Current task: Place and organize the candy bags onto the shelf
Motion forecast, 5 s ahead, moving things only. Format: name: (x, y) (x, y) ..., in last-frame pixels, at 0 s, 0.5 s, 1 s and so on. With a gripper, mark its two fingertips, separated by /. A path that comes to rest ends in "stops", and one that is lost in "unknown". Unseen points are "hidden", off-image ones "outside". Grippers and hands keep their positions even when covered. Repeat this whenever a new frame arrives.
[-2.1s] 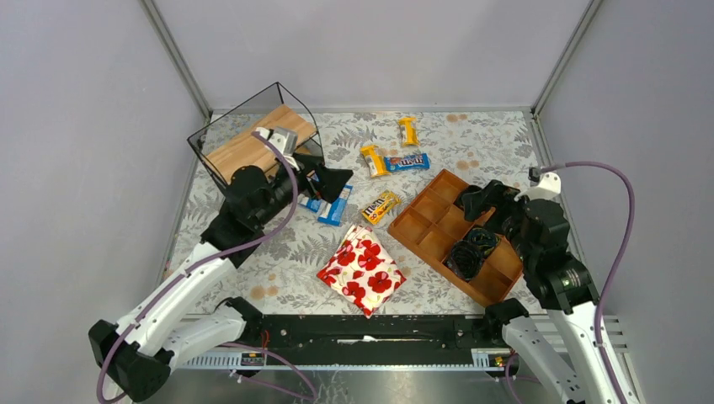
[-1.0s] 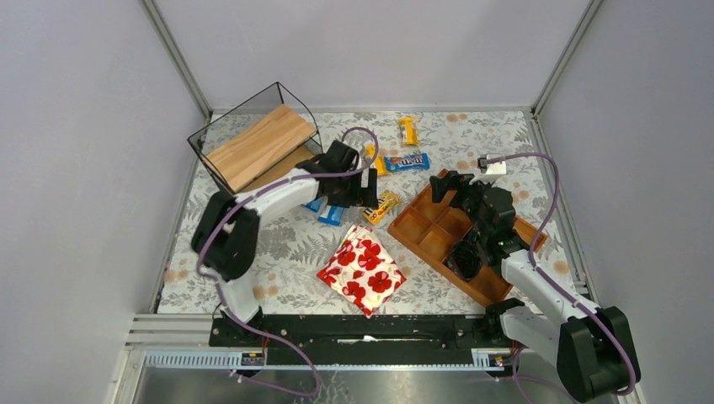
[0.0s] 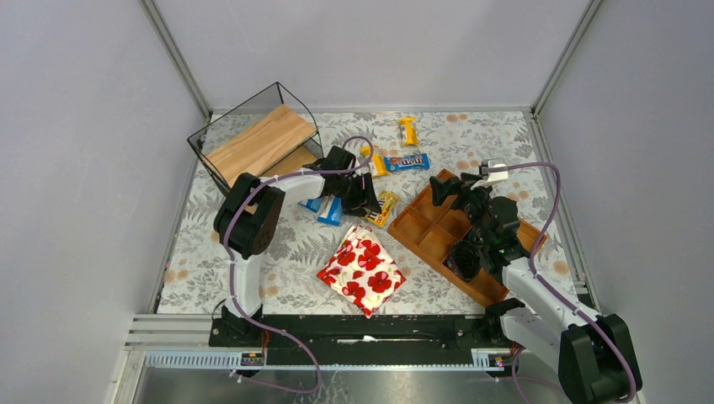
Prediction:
yellow M&M's candy bag: (383, 208) (386, 206) (388, 202) (383, 194) (365, 169) (321, 118) (294, 119) stops
robot's left gripper: (368, 216)/(382, 211) (375, 216)/(387, 211) (380, 213)/(386, 210) (380, 208)/(381, 208) (369, 181)/(369, 181) (318, 120)/(318, 119) (299, 127)/(299, 127) (291, 122)/(291, 122) (295, 125)/(295, 125) (294, 127)/(294, 127) (286, 133)/(294, 120)

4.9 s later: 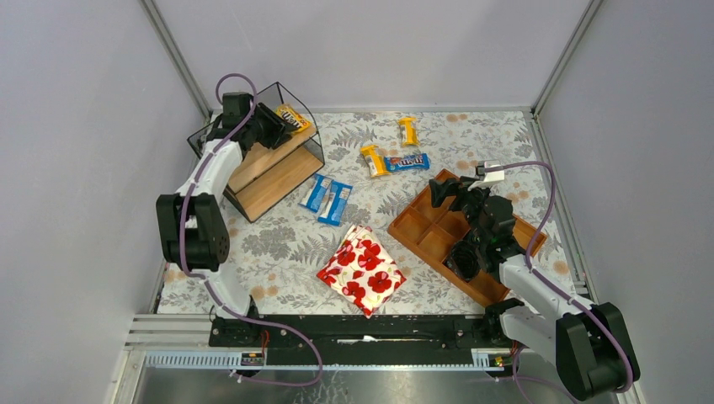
blue candy bag with white stripe: (335, 204) (335, 204) (335, 204) (335, 204) (335, 204) (335, 204) (346, 207) (356, 218) (356, 218) (356, 218) (350, 221)
robot's left gripper: (290, 135)/(295, 127) (290, 143)/(313, 127) (325, 194)/(355, 197) (326, 199)/(356, 204) (309, 187)/(337, 190) (298, 185)/(326, 188) (309, 197)/(335, 200) (314, 205)/(344, 205) (313, 205)/(340, 196) (290, 156)/(324, 147) (301, 138)/(334, 136)
robot's right gripper: (431, 180)/(460, 176) (431, 180)/(459, 177) (430, 181)/(459, 178) (430, 181)/(459, 178) (430, 181)/(458, 178) (430, 181)/(458, 178) (431, 180)/(459, 176) (431, 180)/(459, 176) (430, 180)/(459, 176) (375, 177)/(397, 175) (325, 200)/(339, 210)

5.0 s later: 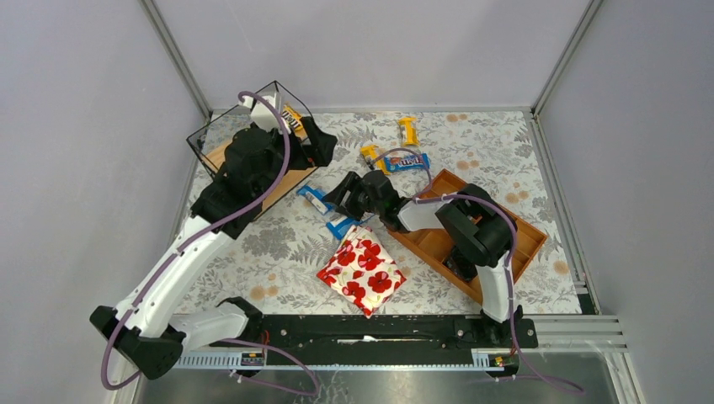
blue candy bag with white stripe: (318, 199) (318, 199) (317, 199) (317, 199) (306, 189) (301, 175) (299, 168) (297, 160) (299, 155) stops
robot's left gripper: (301, 138)/(334, 137) (308, 148)/(342, 153) (311, 150)/(345, 156) (312, 152)/(347, 158) (310, 151)/(344, 157) stops
robot's right gripper: (324, 199)/(336, 208) (327, 203)/(338, 213) (325, 200)/(330, 207) (330, 202)/(330, 202) (309, 178)/(309, 178) (295, 160)/(295, 160) (308, 170)/(308, 170) (314, 166)/(314, 166) (311, 164)/(311, 164) (309, 161)/(310, 162) (319, 177)/(327, 184)

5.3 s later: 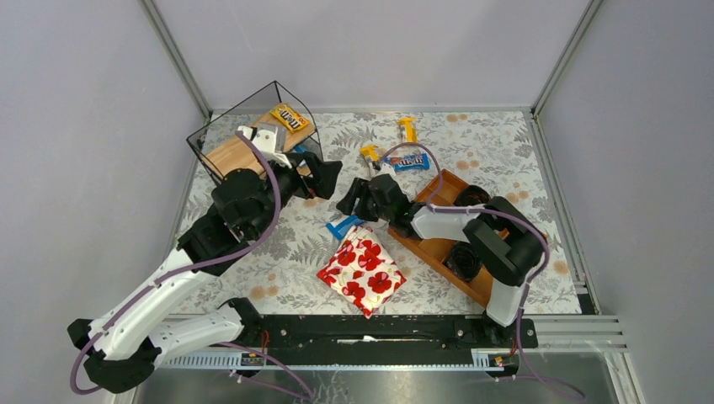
blue candy bag with white stripe: (350, 221) (345, 220) (332, 217) (323, 213) (319, 209) (317, 209) (317, 210) (314, 207) (310, 203) (311, 204) (307, 196)
robot's left gripper: (304, 154)/(340, 161) (315, 158)/(351, 164) (310, 175)/(345, 178) (317, 153)/(354, 158) (318, 153)/(354, 161) (306, 149)/(342, 157) stops
robot's right gripper: (338, 205)/(354, 209) (349, 221)/(369, 223) (323, 211)/(340, 217) (322, 212)/(339, 216) (308, 190)/(325, 193) (320, 212)/(340, 221) (311, 227)/(327, 242) (322, 207)/(330, 219) (319, 195)/(325, 204) (322, 203)/(323, 206) (315, 193)/(316, 196)

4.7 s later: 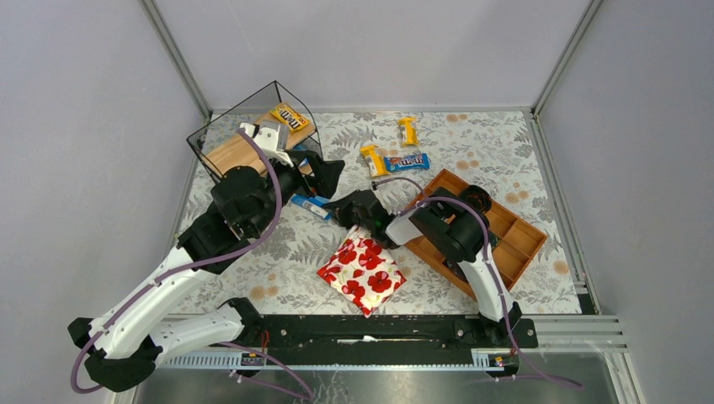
blue candy bag with white stripe: (312, 205) (303, 191) hidden hidden hidden hidden hidden hidden hidden hidden hidden
robot's right gripper: (324, 205)/(325, 208) (302, 179)/(303, 181) (291, 179)/(292, 182) (286, 168)/(287, 170) (288, 169)/(289, 172) (286, 165)/(292, 174) (295, 174)/(303, 185) (304, 180)/(309, 187) (303, 181)/(303, 182) (298, 174)/(298, 174) (302, 172)/(306, 178)

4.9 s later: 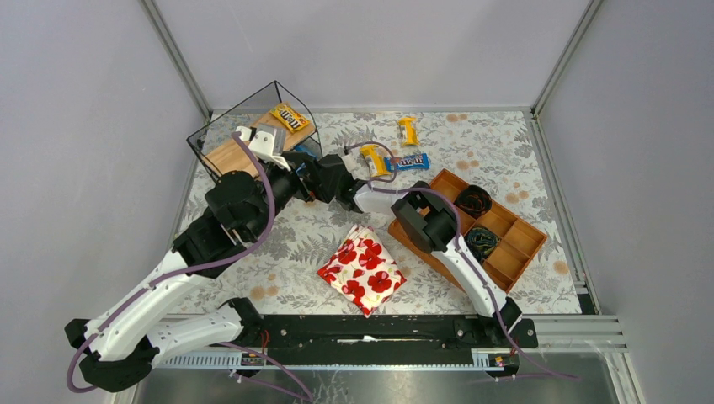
yellow candy bag with white label: (374, 161) (374, 161) (374, 161) (374, 161) (374, 161) (373, 161) (370, 164) (358, 163) (295, 147) (259, 137) (256, 134)
robot's left gripper: (308, 153)/(343, 163) (315, 155)/(350, 164) (320, 157)/(356, 166) (327, 141)/(363, 149) (319, 149)/(354, 158) (320, 153)/(354, 164) (320, 153)/(354, 164) (317, 151)/(351, 162) (307, 149)/(341, 159) (290, 141)/(320, 153) (285, 145)/(316, 156)
robot's right gripper: (300, 171)/(304, 175) (327, 186)/(347, 191) (367, 178)/(392, 186) (371, 174)/(388, 194) (377, 159)/(384, 180) (381, 159)/(384, 175) (382, 168)/(383, 171) (370, 164)/(371, 165) (316, 162)/(317, 163) (273, 141)/(274, 142) (269, 135)/(270, 136)

